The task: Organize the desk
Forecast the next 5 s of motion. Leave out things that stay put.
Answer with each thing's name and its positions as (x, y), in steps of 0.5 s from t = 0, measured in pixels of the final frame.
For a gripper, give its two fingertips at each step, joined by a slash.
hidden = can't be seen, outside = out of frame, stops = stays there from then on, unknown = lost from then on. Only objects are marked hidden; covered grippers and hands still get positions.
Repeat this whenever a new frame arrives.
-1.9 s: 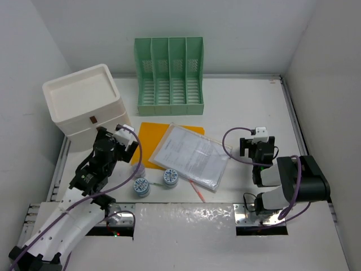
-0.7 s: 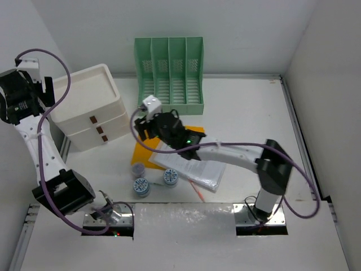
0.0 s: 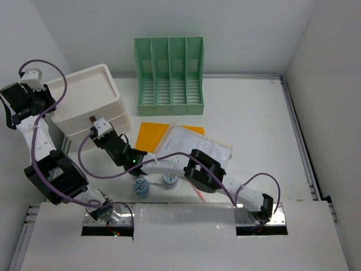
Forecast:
white drawer cabinet: (87, 107) (94, 112) (91, 112) (88, 115) stops
white drawer with brown handle: (86, 103) (93, 109) (91, 109) (88, 111) stops
robot's left gripper: (49, 102)/(53, 102) (58, 106)/(62, 105) (60, 111)/(63, 110) (56, 119)/(59, 117) (56, 119)/(59, 117) (56, 119)/(59, 116) (55, 118)/(58, 116) stops
robot's right gripper: (95, 128)/(102, 123) (108, 125)/(115, 122) (111, 119)/(117, 115) (114, 122)/(122, 116) (101, 124)/(110, 117) (106, 124)/(111, 121) (106, 121)/(109, 120) (113, 126)/(113, 126) (112, 138)/(116, 133) (105, 128)/(113, 123) (100, 121)/(106, 118)

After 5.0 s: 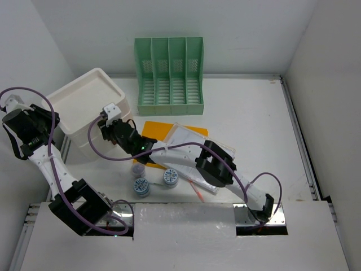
robot's left gripper: (54, 117)/(56, 114) (54, 117)/(56, 114) (54, 116)/(56, 114) (54, 115)/(56, 112) (54, 113)/(57, 110) (55, 110)/(57, 108) stops
robot's right gripper: (100, 122)/(106, 118) (102, 123)/(106, 121) (104, 122)/(105, 122) (115, 125)/(115, 125) (113, 126)/(121, 120) (97, 127)/(104, 120) (98, 127)/(106, 121) (100, 127)/(105, 123) (98, 124)/(102, 121) (102, 120)/(102, 120) (109, 129)/(109, 129)

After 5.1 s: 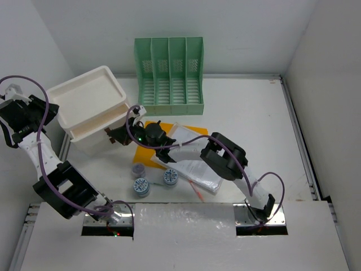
white drawer with brown handle: (94, 114) (100, 125) (101, 127) stops
blue jar with patterned lid: (170, 178) (170, 178) (170, 178) hidden hidden hidden hidden (179, 163) (186, 139) (185, 115) (181, 115)
robot's left gripper: (55, 109)/(57, 106) (54, 108)/(57, 106) (58, 114)/(66, 105) (57, 113)/(67, 105) (47, 106)/(63, 97) (55, 103)/(70, 97) (79, 78)/(98, 80) (130, 97)/(143, 108) (155, 106)/(162, 127) (159, 117)/(163, 141) (168, 105)/(175, 129)
robot's right gripper: (110, 130)/(110, 130) (119, 145)/(119, 145) (131, 157)/(143, 142) (160, 187)/(169, 168) (167, 183)/(177, 164) (167, 184)/(174, 169) (168, 183)/(174, 172) (173, 170)/(181, 159) (184, 142)/(195, 132) (182, 113)/(193, 107) (170, 115)/(180, 110)

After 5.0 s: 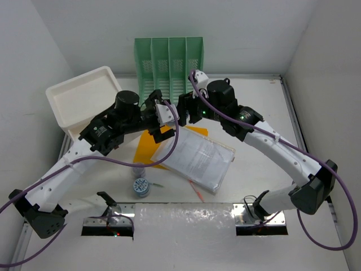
blue jar with patterned lid: (181, 115) hidden hidden hidden hidden (119, 120) (115, 121) (117, 123) (121, 127) (121, 127) hidden
blue jar with patterned lid: (142, 187) (142, 187) (142, 187) (142, 187) (142, 187) (142, 187) (142, 187) (142, 187) (142, 187) (146, 179) (158, 155)
robot's left gripper: (168, 105)/(175, 129) (169, 108)/(176, 124) (168, 109)/(174, 123) (160, 106)/(167, 119) (134, 101)/(143, 113) (112, 109)/(122, 120) (107, 102)/(122, 119) (97, 91)/(118, 106) (96, 96)/(117, 111) (97, 95)/(117, 110) (104, 101)/(121, 118)
robot's right gripper: (170, 115)/(180, 110) (165, 114)/(175, 109) (165, 115)/(175, 110) (180, 106)/(199, 99) (192, 103)/(212, 96) (189, 111)/(208, 102) (184, 118)/(202, 107) (145, 187)/(146, 166) (136, 195)/(135, 175) (140, 194)/(140, 182) (146, 183)/(149, 170)

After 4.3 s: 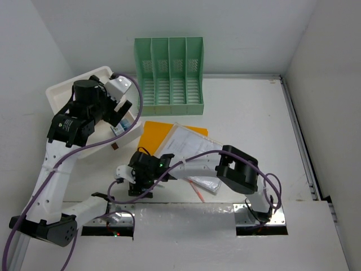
blue jar with patterned lid: (142, 187) (154, 163) (167, 139) (179, 115) (178, 114) hidden (169, 116) hidden hidden hidden hidden
robot's left gripper: (96, 95)/(117, 110) (101, 99)/(120, 116) (116, 101)/(130, 123) (162, 120)/(167, 143) (169, 109)/(176, 131) (172, 110)/(177, 125) (166, 111)/(172, 125) (130, 99)/(141, 112) (93, 111)/(104, 123) (90, 124)/(101, 135) (80, 120)/(97, 136)
robot's right gripper: (141, 195)/(140, 180) (143, 192)/(144, 179) (186, 122)/(197, 114) (173, 114)/(183, 110) (167, 116)/(175, 112) (162, 116)/(169, 113) (167, 112)/(180, 106) (196, 100)/(216, 92) (187, 110)/(205, 102) (187, 113)/(204, 104) (172, 122)/(188, 110)

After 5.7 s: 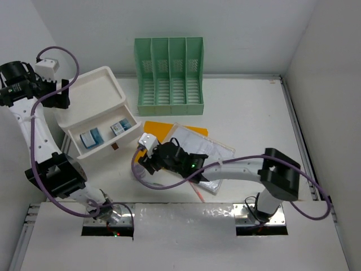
white drawer cabinet: (89, 111) (89, 110) (91, 107) (93, 104) stops
white drawer with brown handle: (102, 128) (100, 127) (101, 123) (100, 117) stops
blue jar with patterned lid: (121, 127) (120, 126) (121, 123) (119, 119) (118, 117) (117, 116) (117, 117) stops
blue jar with patterned lid: (91, 138) (92, 141) (91, 138) (89, 130) (87, 127) stops
robot's left gripper: (48, 99)/(69, 102) (53, 105)/(73, 106) (57, 104)/(69, 104) (61, 103)/(66, 103) (61, 103)/(66, 103) (60, 102)/(65, 102) (61, 101)/(66, 101) (61, 101)/(66, 101) (62, 100)/(67, 100) stops
robot's right gripper: (141, 160)/(147, 149) (113, 147)/(117, 143) (112, 146)/(113, 144) (109, 135)/(109, 135) (112, 133)/(112, 133) (120, 130)/(121, 128) (145, 100)/(155, 91) (134, 104)/(143, 99) (134, 125)/(140, 113) (133, 128)/(136, 116) (133, 125)/(134, 122)

